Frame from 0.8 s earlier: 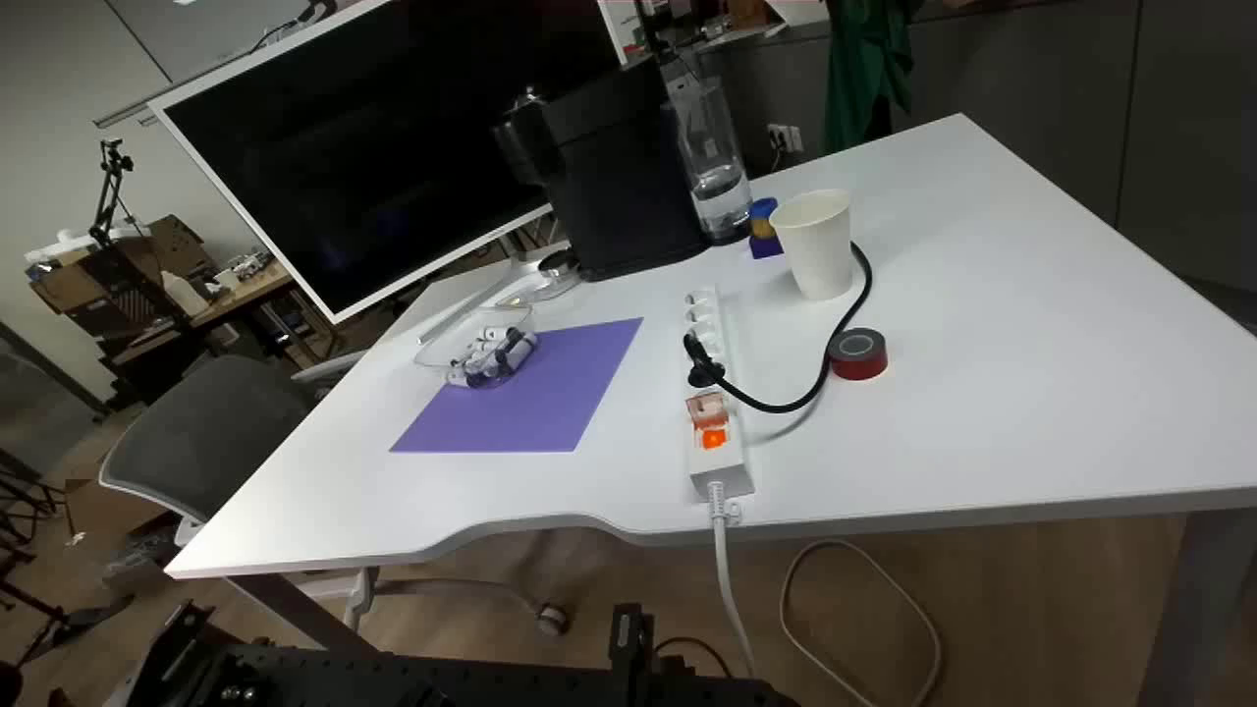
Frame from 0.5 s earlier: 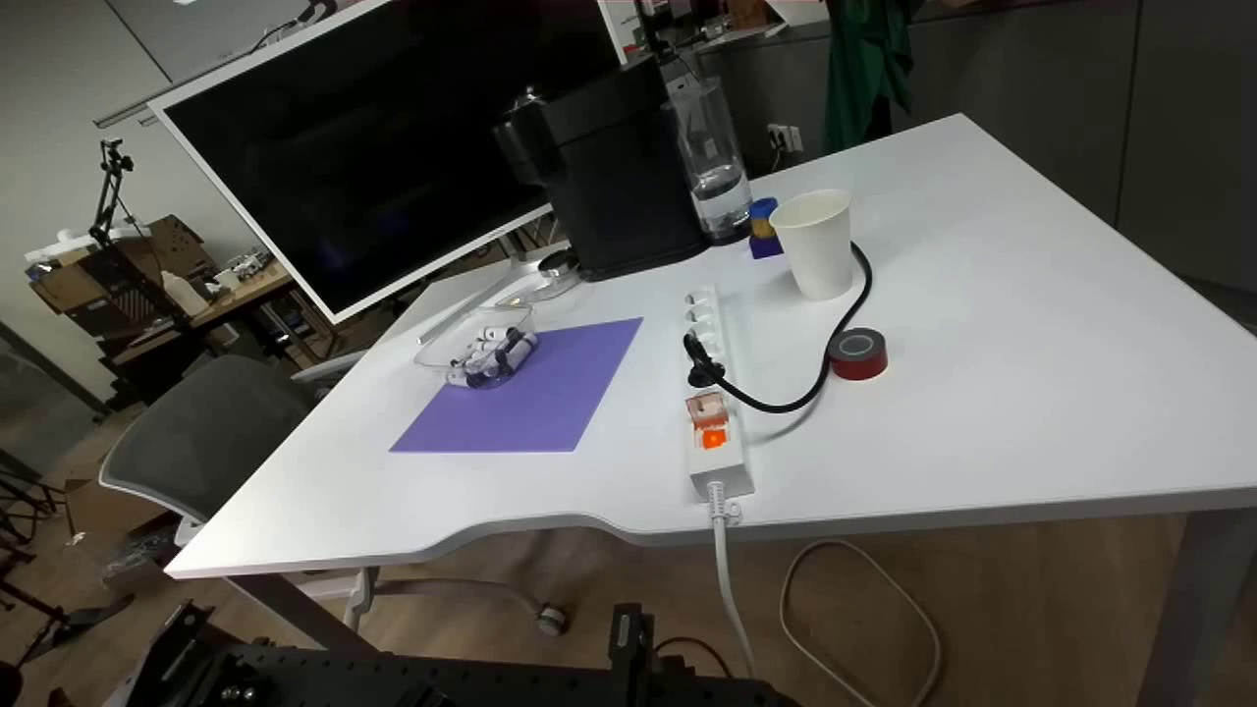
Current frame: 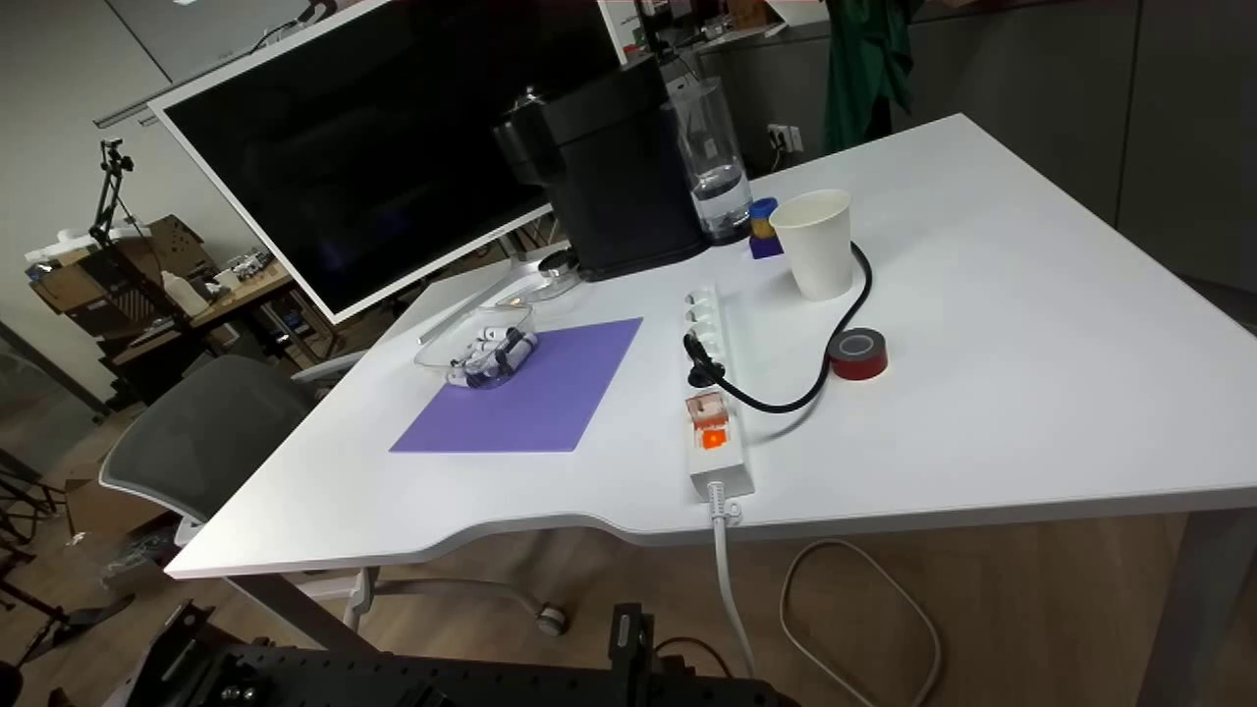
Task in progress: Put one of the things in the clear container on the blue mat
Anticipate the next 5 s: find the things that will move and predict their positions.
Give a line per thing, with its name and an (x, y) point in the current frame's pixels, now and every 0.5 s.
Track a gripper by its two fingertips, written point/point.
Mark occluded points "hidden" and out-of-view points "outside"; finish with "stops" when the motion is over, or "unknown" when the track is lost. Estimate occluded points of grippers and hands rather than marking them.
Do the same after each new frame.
gripper: outside outside/(277, 15) (384, 177)/(302, 208) (403, 300)/(333, 333) (422, 297)/(357, 334) (485, 323)/(433, 361) (497, 323)/(448, 352) (511, 301)/(465, 328) (496, 312)/(449, 338) (497, 323)/(451, 348) (509, 325)/(464, 351)

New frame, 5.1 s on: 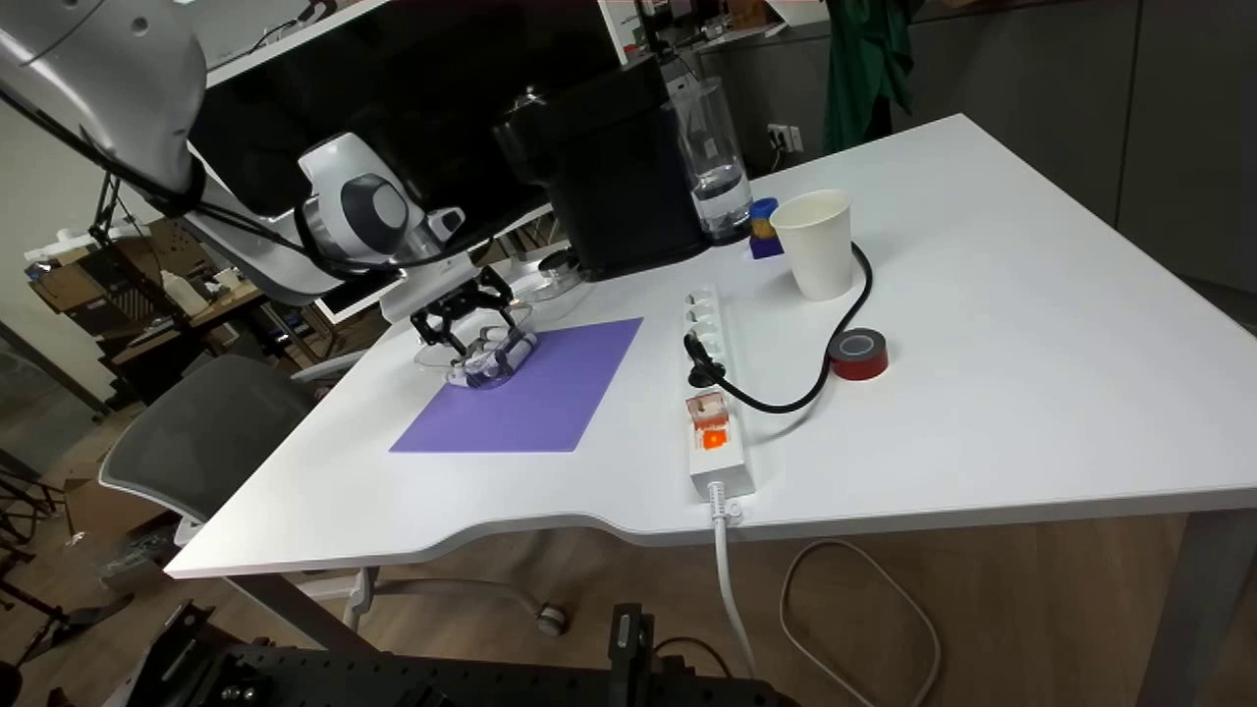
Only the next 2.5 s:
small white bottle with dark cap: (495, 342) (494, 340) (495, 322) (507, 301) (533, 316) (558, 331)
gripper: (512, 324)/(467, 350) (511, 327)/(477, 348) (505, 316)/(492, 324) (511, 265)/(499, 275) (555, 257)/(541, 268) (572, 313)/(557, 323)

